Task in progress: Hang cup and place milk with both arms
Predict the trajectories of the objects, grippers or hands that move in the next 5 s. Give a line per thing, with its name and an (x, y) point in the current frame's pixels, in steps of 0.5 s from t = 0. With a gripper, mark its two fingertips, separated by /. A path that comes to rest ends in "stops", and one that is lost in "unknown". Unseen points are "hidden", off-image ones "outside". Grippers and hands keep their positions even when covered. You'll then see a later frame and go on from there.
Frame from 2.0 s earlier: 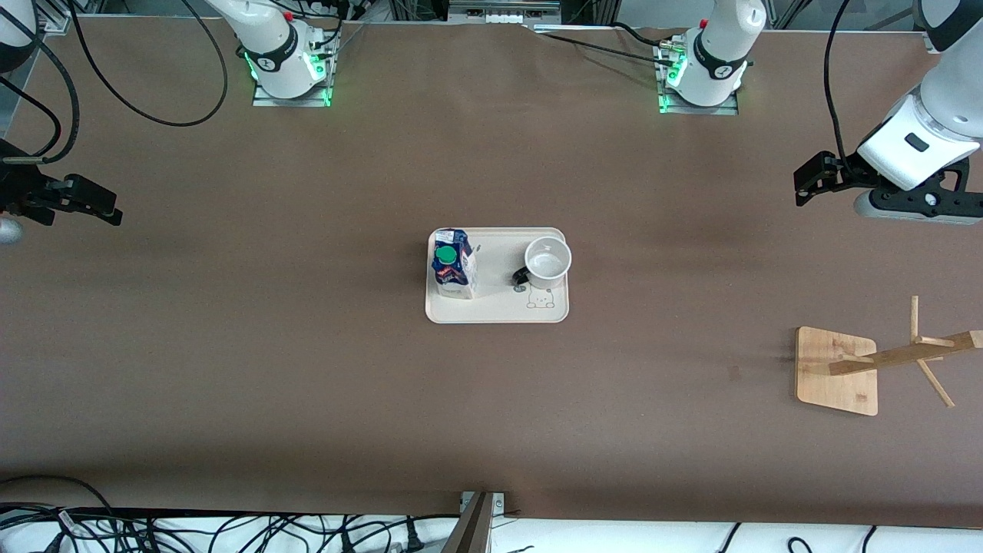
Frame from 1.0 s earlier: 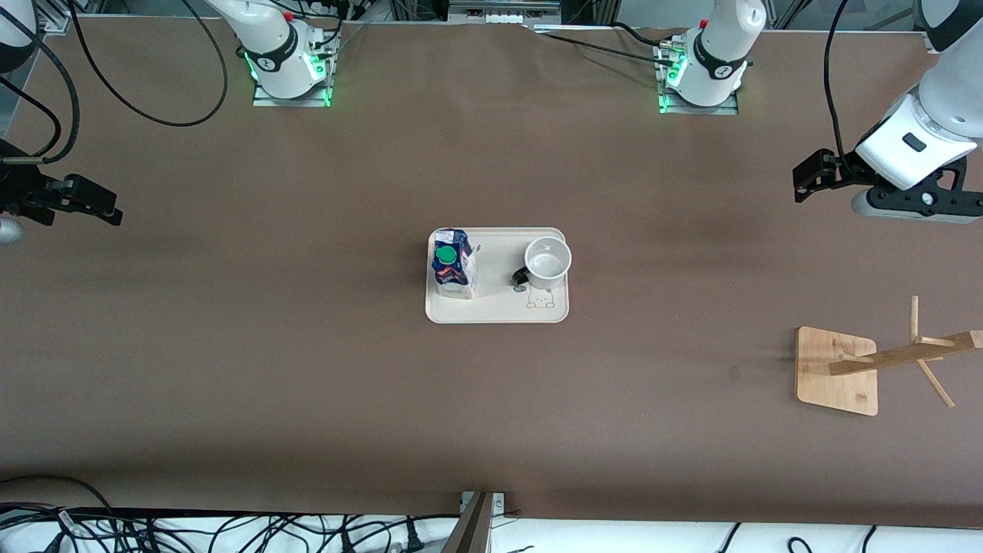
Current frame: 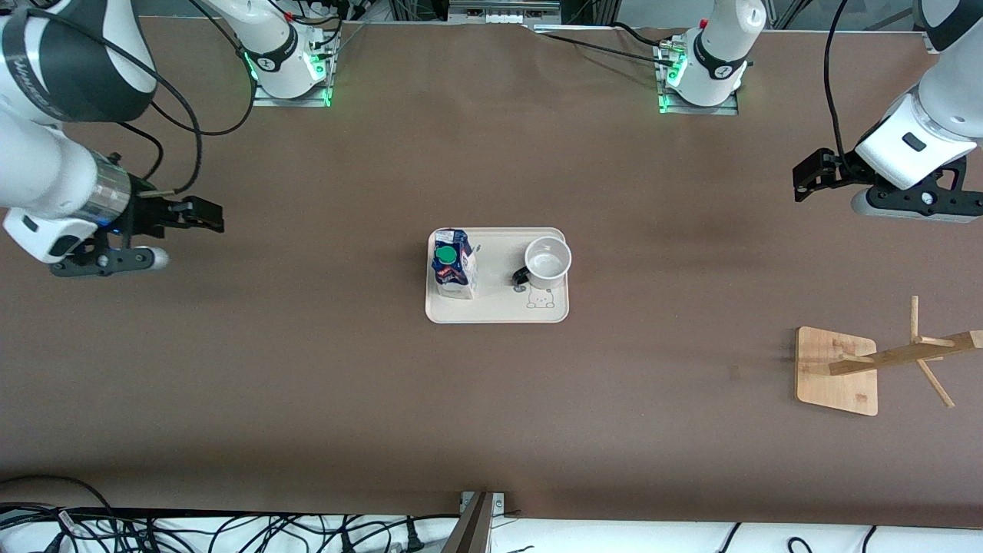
robot's right gripper: (165, 232)/(220, 227) (240, 260)/(289, 252) (306, 259)/(355, 254) (372, 254)/(419, 256) (399, 247)/(445, 256) (422, 256)/(466, 268) (422, 259)/(466, 266) (419, 255)/(464, 261) (426, 251)/(471, 255) (436, 253)/(462, 254) (438, 253)/(460, 254)

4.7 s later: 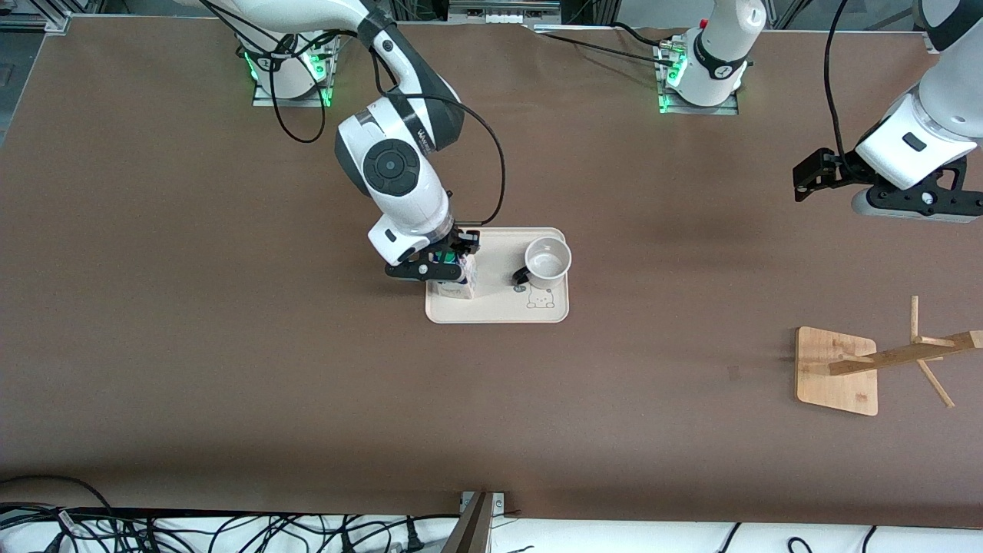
blue and white milk carton: (453, 263) (426, 260) (399, 258) (372, 255) (314, 253) (254, 252) (204, 251) (216, 257) (225, 263) stops
robot's left gripper: (799, 194)/(864, 199) (799, 194)/(864, 199) (799, 194)/(864, 199) (798, 194)/(862, 199) (798, 194)/(862, 199) (798, 194)/(862, 199) (798, 192)/(862, 197) (798, 192)/(862, 197) (769, 180)/(832, 189) (691, 189)/(745, 204) (562, 235)/(610, 240)
robot's right gripper: (438, 253)/(460, 254) (437, 250)/(459, 251) (427, 225)/(450, 225) (352, 230)/(377, 232) (264, 237)/(291, 237) (187, 237)/(214, 235) (172, 243)/(197, 243) (189, 249)/(213, 249) (199, 253)/(221, 253) (201, 259)/(228, 259) (189, 256)/(235, 256)

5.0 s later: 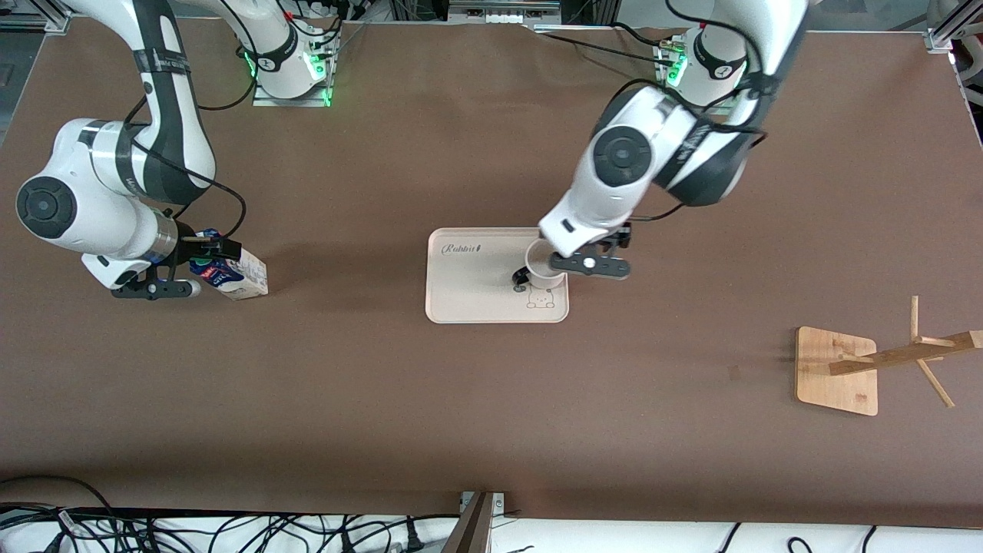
white smiley mug with black handle: (545, 263) (545, 263) (546, 261) (561, 261) (628, 270) (733, 286) (822, 295) (886, 292) (893, 296) (898, 299) (905, 302)
robot's left gripper: (559, 236)/(606, 241) (519, 229)/(555, 243) (527, 235)/(545, 243) (529, 244)/(532, 245) (598, 259)/(602, 259) (718, 281)/(722, 281) (803, 283)/(807, 283) (863, 285)/(867, 284) (870, 289)/(873, 289) (879, 291)/(882, 290) (885, 293)/(889, 293)
robot's right gripper: (189, 256)/(234, 256) (170, 235)/(216, 235) (126, 218)/(177, 216) (66, 210)/(126, 207) (19, 206)/(83, 203) (26, 214)/(96, 208) (37, 228)/(105, 225) (19, 193)/(91, 194) (19, 199)/(89, 201) (5, 198)/(74, 203) (9, 199)/(76, 203)

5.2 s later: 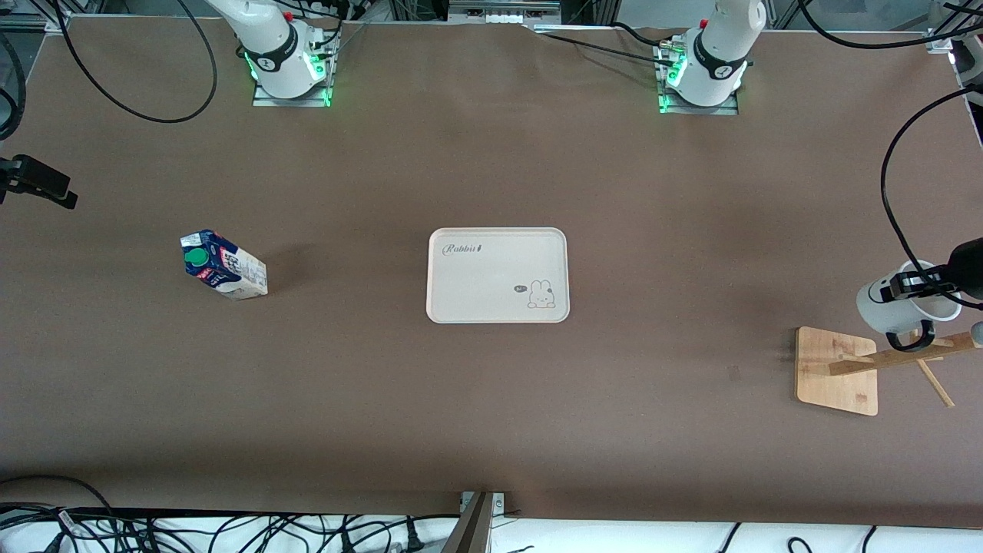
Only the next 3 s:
white smiley mug with black handle: (908, 303) (913, 312) (902, 353) (903, 356) (901, 349) stops
robot's left gripper: (886, 293)/(889, 293) (897, 294)/(907, 293) (867, 287)/(916, 287) (821, 218)/(881, 226) (814, 221)/(877, 229) (841, 200)/(907, 203) (817, 193)/(883, 196)
robot's right gripper: (4, 198)/(70, 203) (7, 199)/(73, 203) (26, 202)/(93, 204) (29, 205)/(95, 207) (29, 205)/(95, 207) (31, 207)/(97, 206) (43, 209)/(106, 206)

